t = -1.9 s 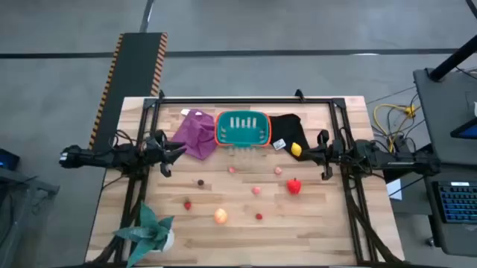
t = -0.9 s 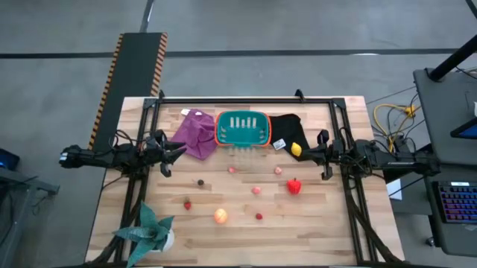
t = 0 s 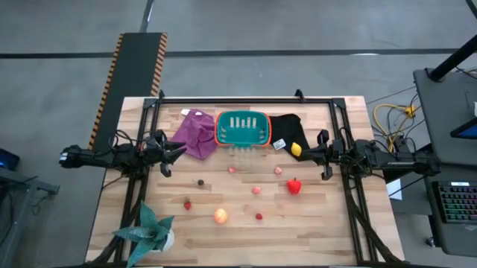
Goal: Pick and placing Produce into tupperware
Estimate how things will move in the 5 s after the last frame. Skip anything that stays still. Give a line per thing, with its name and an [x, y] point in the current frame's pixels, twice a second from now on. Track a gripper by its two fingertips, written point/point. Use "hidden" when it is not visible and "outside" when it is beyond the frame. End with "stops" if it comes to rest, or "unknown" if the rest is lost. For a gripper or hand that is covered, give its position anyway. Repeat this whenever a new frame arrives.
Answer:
robot's right gripper: [301, 152]/[301, 152] [301, 152]/[301, 152] [301, 152]/[301, 152] [302, 151]/[302, 151] [302, 146]/[302, 146] [302, 144]/[303, 136] [294, 121]/[301, 113] [297, 134]/[306, 127] [297, 142]/[309, 134] [292, 147]/[304, 140] [289, 148]/[300, 143]

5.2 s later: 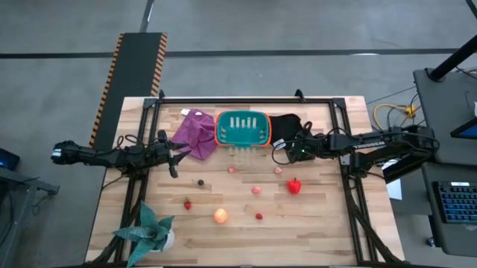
yellow lemon: hidden hidden hidden hidden hidden hidden hidden [281, 133] [281, 126] [276, 126] [268, 123]
robot's right gripper: [290, 149]/[301, 144] [290, 152]/[300, 146] [286, 153]/[296, 147] [286, 152]/[295, 146] [287, 152]/[295, 147] [286, 151]/[293, 147] [279, 148]/[286, 143] [277, 136]/[283, 131] [277, 131]/[283, 125] [275, 131]/[280, 125] [265, 129]/[270, 122]

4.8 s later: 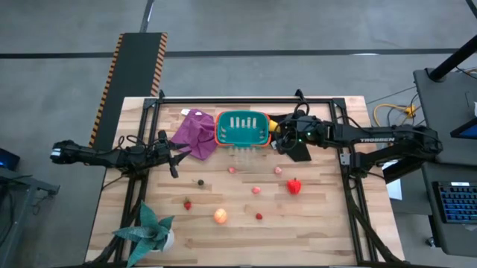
yellow lemon: [274, 126] [260, 120] [251, 115] [251, 115] [254, 117] [255, 118] [255, 118] [254, 119] [252, 122] stops
robot's right gripper: [270, 131]/[274, 124] [257, 125]/[261, 117] [247, 118]/[252, 111] [250, 119]/[255, 111] [254, 121]/[259, 114] [254, 121]/[259, 114] [254, 120]/[259, 114] [253, 120]/[258, 114] [250, 125]/[255, 118] stops

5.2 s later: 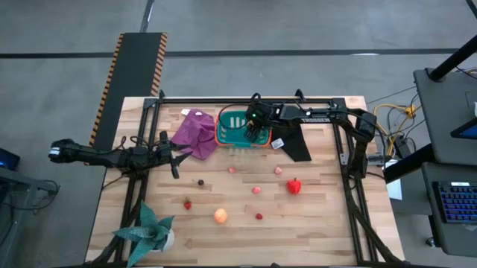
yellow lemon: [252, 124] [251, 124] [249, 125] [249, 124] hidden hidden [252, 133] [254, 134] [252, 135] [250, 135] [255, 135]
robot's right gripper: [248, 125]/[253, 119] [248, 125]/[253, 119] [247, 127]/[252, 121] [245, 124]/[250, 117] [251, 122]/[256, 116] [251, 123]/[257, 114] [253, 118]/[259, 108] [276, 132]/[282, 122] [291, 160]/[295, 148] [295, 183]/[298, 170] [299, 193]/[302, 180]

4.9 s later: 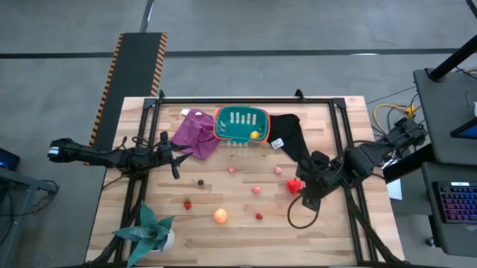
robot's right gripper: [298, 191]/[301, 179] [302, 195]/[306, 183] [307, 196]/[313, 185] [306, 192]/[314, 184] [297, 191]/[305, 183] [294, 193]/[303, 185] [292, 194]/[304, 184] [292, 191]/[305, 182] [289, 190]/[302, 181] [288, 189]/[302, 182] [286, 186]/[300, 180]

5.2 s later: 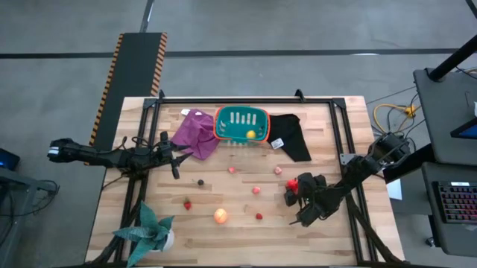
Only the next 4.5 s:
red bell pepper: [294, 186] [294, 186] [294, 186] [292, 188] [287, 192] [282, 188] [278, 176] [271, 164] [265, 150] [261, 140]
robot's right gripper: [286, 186]/[300, 179] [287, 186]/[299, 181] [288, 187]/[298, 181] [286, 189]/[296, 183] [281, 193]/[290, 187] [276, 193]/[285, 184] [273, 178]/[282, 168] [267, 167]/[274, 155] [262, 156]/[268, 144] [254, 146]/[258, 133]

